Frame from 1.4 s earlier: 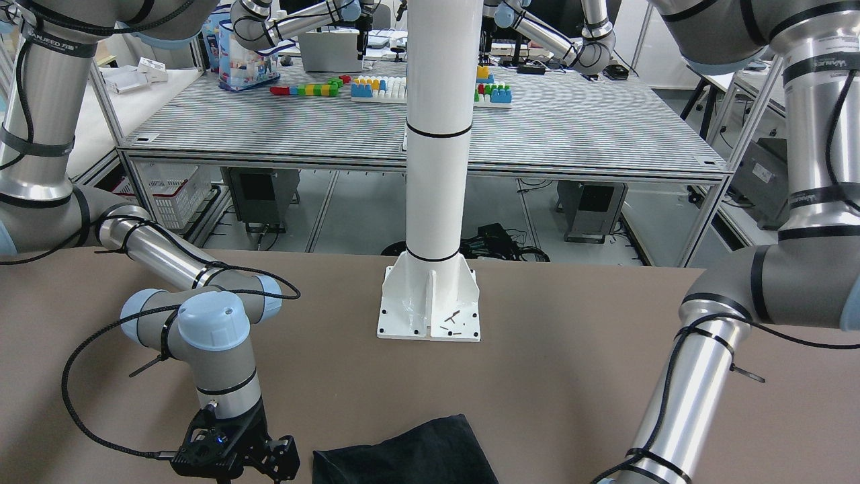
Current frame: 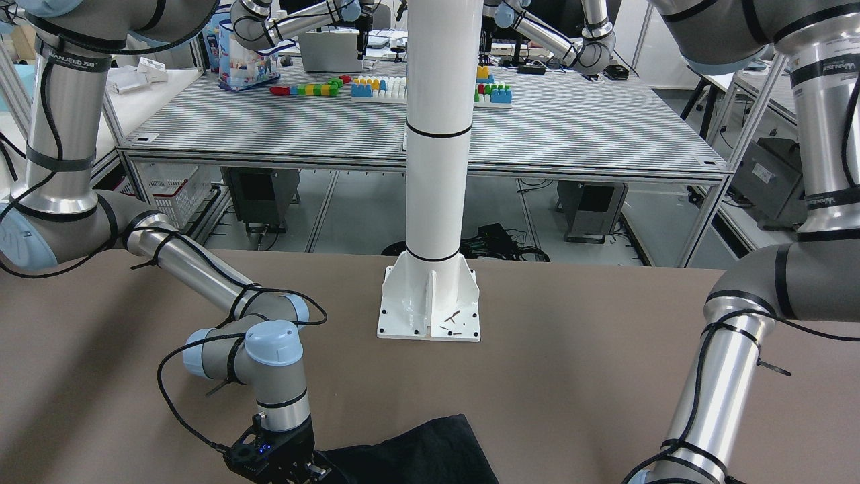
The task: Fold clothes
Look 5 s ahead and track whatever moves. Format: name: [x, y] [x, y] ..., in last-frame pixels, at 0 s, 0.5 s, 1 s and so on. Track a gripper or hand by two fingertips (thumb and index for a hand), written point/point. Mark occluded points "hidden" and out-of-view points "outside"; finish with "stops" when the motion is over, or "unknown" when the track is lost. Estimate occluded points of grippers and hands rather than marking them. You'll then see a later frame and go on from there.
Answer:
black garment: [414, 460] [413, 458] [412, 457] [412, 455] [415, 450] [418, 446] stops
left gripper: outside outside outside [313, 478]/[323, 472] [321, 458]/[338, 451] [329, 439]/[352, 431] [336, 423]/[365, 414] [343, 415]/[373, 407] [349, 407]/[381, 400] [357, 402]/[385, 396] [366, 403]/[383, 398]

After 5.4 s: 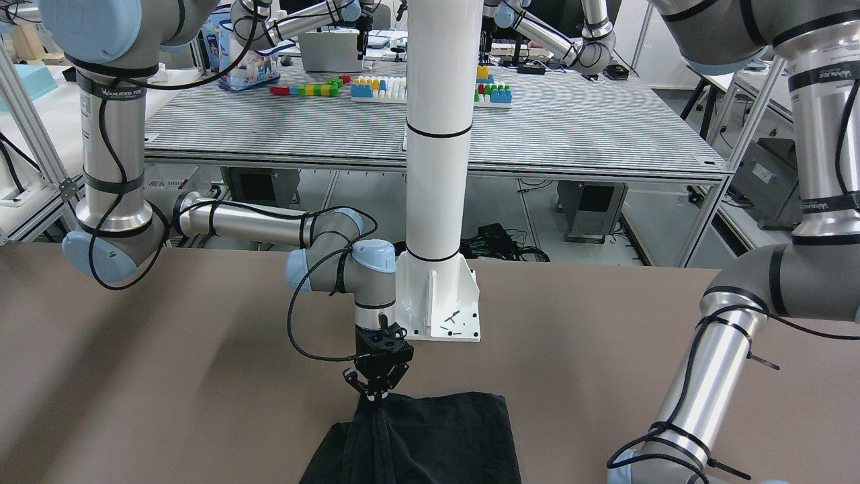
black garment: [421, 442] [419, 442] [416, 440] [409, 438] [404, 437] [402, 437] [401, 437] stops
left gripper: [372, 401]/[378, 399] [364, 394]/[370, 394] [355, 391]/[365, 390] [343, 394]/[369, 390] [335, 408]/[370, 403] [333, 438]/[368, 434] [330, 467]/[366, 465] outside outside outside outside

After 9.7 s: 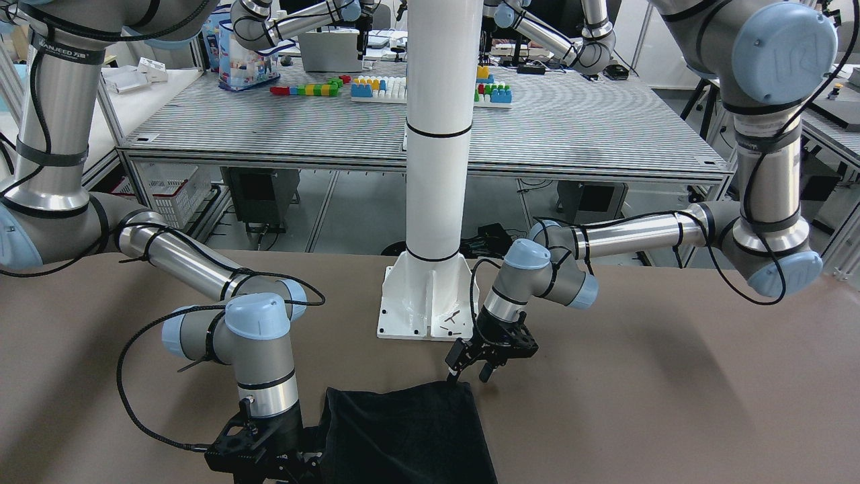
left gripper: outside outside outside outside outside [294, 474]/[341, 470] [299, 428]/[339, 430] [309, 416]/[346, 419] [321, 414]/[357, 417] [328, 414]/[363, 417] [327, 417]/[362, 419]
right gripper: [450, 382]/[481, 384] [454, 383]/[476, 385] [459, 385]/[472, 386] [464, 385]/[469, 387] [477, 381]/[483, 382] [488, 378]/[493, 379] stops

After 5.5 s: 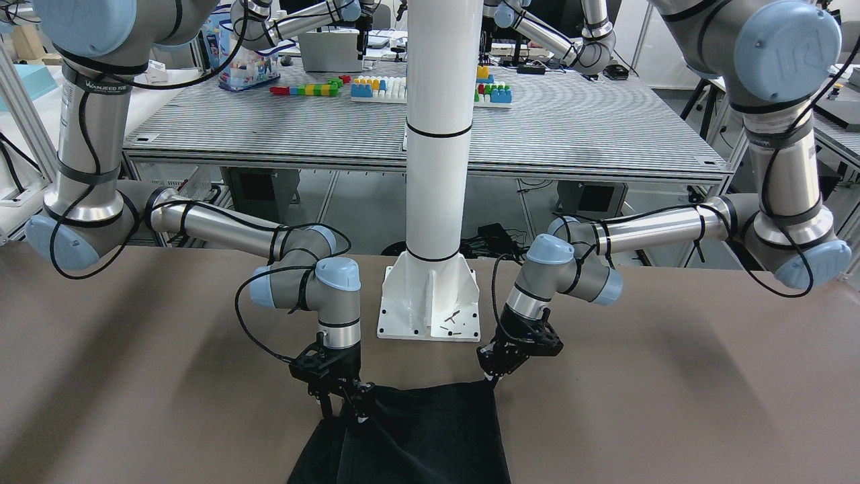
black garment: [406, 437] [406, 437] [407, 436] [408, 433] [407, 413] [407, 425] [406, 451] [408, 467] [410, 479] stops
left gripper: [327, 419]/[361, 422] [344, 424]/[356, 423] [348, 416]/[358, 414] [352, 403]/[359, 400] [353, 358]/[360, 355] [346, 386]/[353, 383] [336, 446]/[344, 444] outside outside outside outside
right gripper: [488, 382]/[493, 383] [488, 382]/[493, 383] [486, 379]/[492, 380] [485, 371]/[490, 373] [485, 331]/[490, 332] [494, 367]/[500, 368] [506, 436]/[514, 438] outside outside outside outside

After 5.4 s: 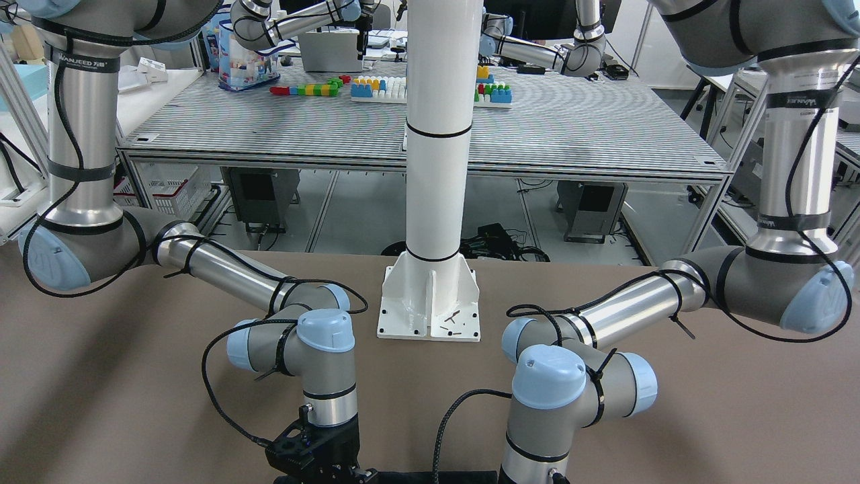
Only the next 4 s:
person's hand: outside outside outside outside outside [695, 83]/[708, 95] [667, 93]/[677, 105] [638, 103]/[646, 114] [610, 113]/[614, 124]

